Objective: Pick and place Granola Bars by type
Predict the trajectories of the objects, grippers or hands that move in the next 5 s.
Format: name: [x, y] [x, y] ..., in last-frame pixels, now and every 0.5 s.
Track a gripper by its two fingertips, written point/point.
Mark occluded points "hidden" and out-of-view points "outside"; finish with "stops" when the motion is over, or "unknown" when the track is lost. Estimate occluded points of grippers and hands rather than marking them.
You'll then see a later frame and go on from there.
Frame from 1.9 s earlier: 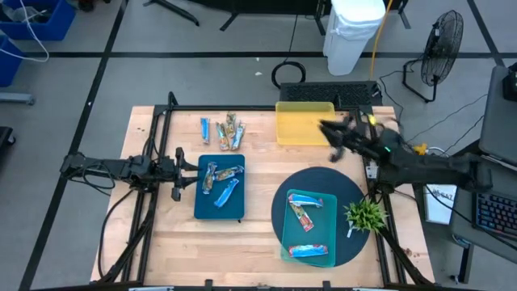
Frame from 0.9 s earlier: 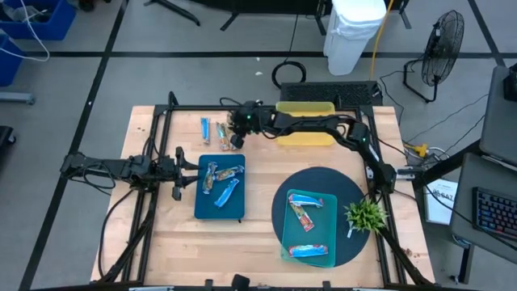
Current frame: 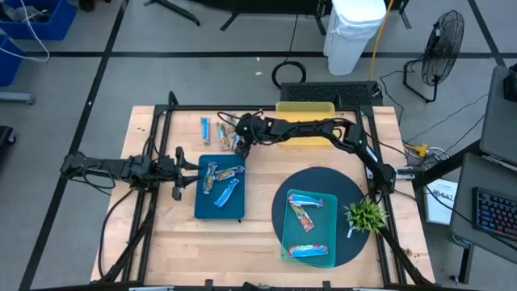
blue granola bar: [205, 130] [205, 130] [205, 130] [205, 130] [205, 130] [205, 130] [205, 130] [205, 130] [215, 133] [231, 137] [247, 141]
robot's left gripper: [204, 169]/[203, 177] [204, 169]/[203, 177] [204, 169]/[203, 177] [203, 168]/[203, 176] [203, 167]/[202, 175] [200, 152]/[201, 159] [192, 128]/[198, 130] [201, 129]/[207, 131] [203, 136]/[209, 138] [207, 129]/[207, 129] [249, 140]/[249, 140]
robot's right gripper: [237, 142]/[242, 133] [235, 129]/[241, 122] [242, 141]/[243, 134] [296, 149]/[296, 149] [317, 154]/[317, 154] [325, 150]/[325, 150] stops

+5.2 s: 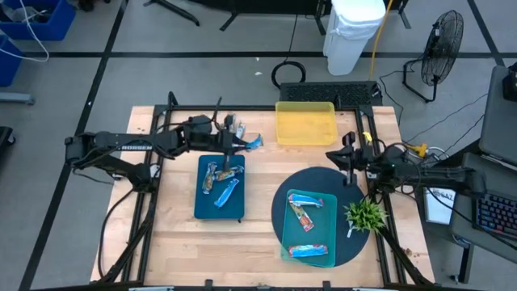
blue granola bar: [254, 143] [259, 146] [259, 148] [267, 140] [276, 131] [288, 120] [300, 115] [309, 113] [316, 111] [317, 115] [311, 123]
robot's left gripper: [253, 145]/[253, 146] [258, 149]/[258, 149] [259, 150]/[259, 151] [260, 153]/[260, 153] [259, 150]/[259, 152] [257, 139]/[257, 140] [255, 141]/[256, 142] [244, 132]/[244, 134] [220, 127]/[220, 128] stops
robot's right gripper: [328, 153]/[328, 152] [292, 157]/[292, 148] [266, 150]/[267, 140] [262, 141]/[264, 133] [264, 139]/[264, 139] [292, 110]/[292, 110] [302, 101]/[302, 101] [312, 99]/[312, 99] [323, 97]/[323, 97] [323, 100]/[323, 100] [318, 104]/[322, 101]

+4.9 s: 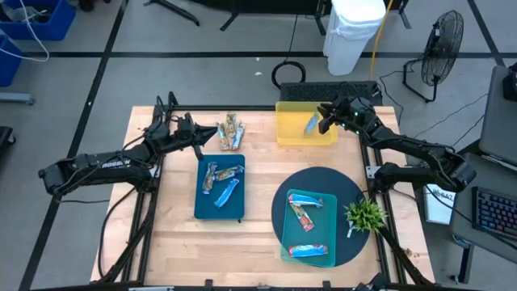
robot's right gripper: [318, 103]/[321, 101] [313, 104]/[318, 100] [313, 104]/[318, 100] [315, 112]/[320, 107] [317, 111]/[321, 107] [313, 115]/[317, 110] [313, 115]/[317, 110] [313, 115]/[317, 110] [313, 116]/[316, 111] [311, 117]/[315, 113] [311, 119]/[314, 115]

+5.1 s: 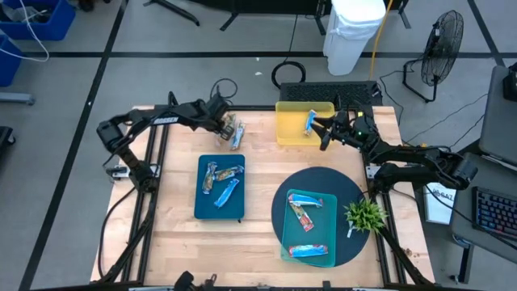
brown granola bar: [222, 133] [245, 128] [273, 141] [282, 149] [282, 153] [282, 153] [283, 152] [284, 152] [295, 139] [306, 129] [319, 116]
robot's left gripper: [221, 126]/[221, 126] [245, 122]/[245, 122] [273, 138]/[273, 138] [281, 146]/[281, 146] [282, 148]/[282, 149] [281, 150]/[281, 150] [281, 149]/[281, 149] [276, 147]/[276, 147] [261, 148]/[261, 152] [240, 147]/[241, 150] [224, 148]/[225, 152]
robot's right gripper: [310, 120]/[314, 115] [305, 130]/[306, 124] [300, 150]/[300, 142] [299, 147]/[300, 138] [296, 147]/[298, 135] [285, 149]/[286, 137] [284, 147]/[284, 146] [284, 145]/[284, 144] [296, 132]/[297, 132] [309, 122]/[310, 121] [322, 107]/[323, 107]

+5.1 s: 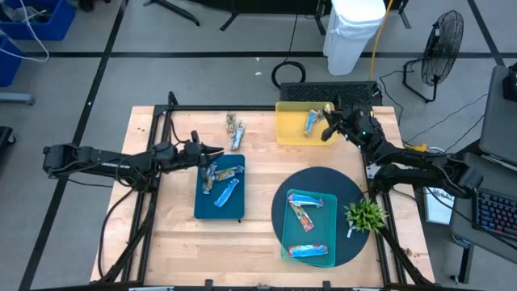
brown granola bar: [322, 113] [326, 116] [328, 121] [329, 126] [324, 127] [316, 131] [312, 133] stops
robot's left gripper: [224, 149]/[225, 152] [224, 148]/[225, 152] [224, 149]/[225, 152] [224, 149]/[225, 152] [224, 149]/[225, 152] [224, 150]/[225, 153] [224, 150]/[225, 153] [219, 137]/[222, 138] [231, 127]/[239, 130] [229, 130]/[237, 133] [223, 130]/[233, 132]
robot's right gripper: [324, 107]/[324, 106] [328, 110]/[328, 110] [328, 116]/[328, 116] [328, 120]/[328, 120] [327, 121]/[329, 119] [320, 116]/[325, 113] [311, 128]/[313, 123] [305, 143]/[305, 135] [303, 150]/[303, 142] stops

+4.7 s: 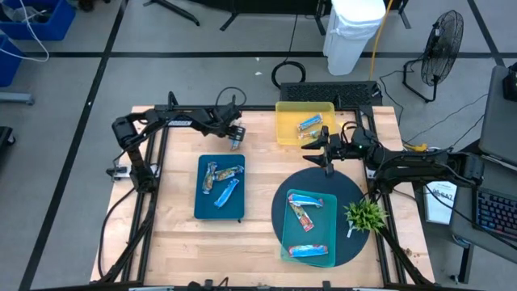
brown and silver granola bar: [231, 124] [231, 124] [234, 126] [243, 128] [272, 135] [255, 151] [257, 162] stops
robot's left gripper: [225, 130]/[234, 132] [223, 130]/[232, 132] [228, 133]/[231, 134] [233, 124]/[234, 124] [263, 141]/[263, 141] [251, 158]/[250, 158] [251, 170]/[251, 170] stops
robot's right gripper: [303, 153]/[302, 145] [303, 153]/[302, 145] [302, 155]/[302, 147] [302, 155]/[301, 147] [302, 155]/[301, 147] [300, 147]/[301, 138] [278, 153]/[278, 144] [275, 161]/[274, 152] [272, 158]/[272, 149] [271, 158]/[271, 148] [271, 156]/[271, 155]

